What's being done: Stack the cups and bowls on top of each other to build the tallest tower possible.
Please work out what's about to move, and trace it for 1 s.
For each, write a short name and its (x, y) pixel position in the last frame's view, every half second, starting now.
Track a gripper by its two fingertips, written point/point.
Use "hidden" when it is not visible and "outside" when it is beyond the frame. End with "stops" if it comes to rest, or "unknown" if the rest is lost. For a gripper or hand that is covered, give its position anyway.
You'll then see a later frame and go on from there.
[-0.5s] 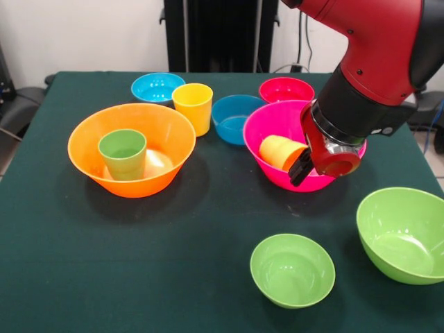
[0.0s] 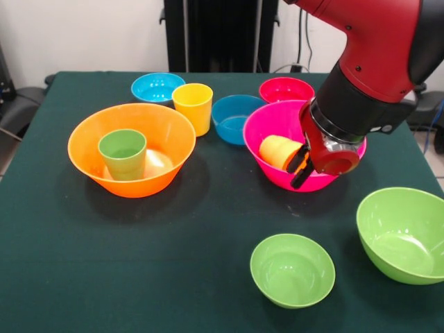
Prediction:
gripper: (289, 182)/(289, 182) (294, 191)/(288, 169) (287, 172)/(283, 150)

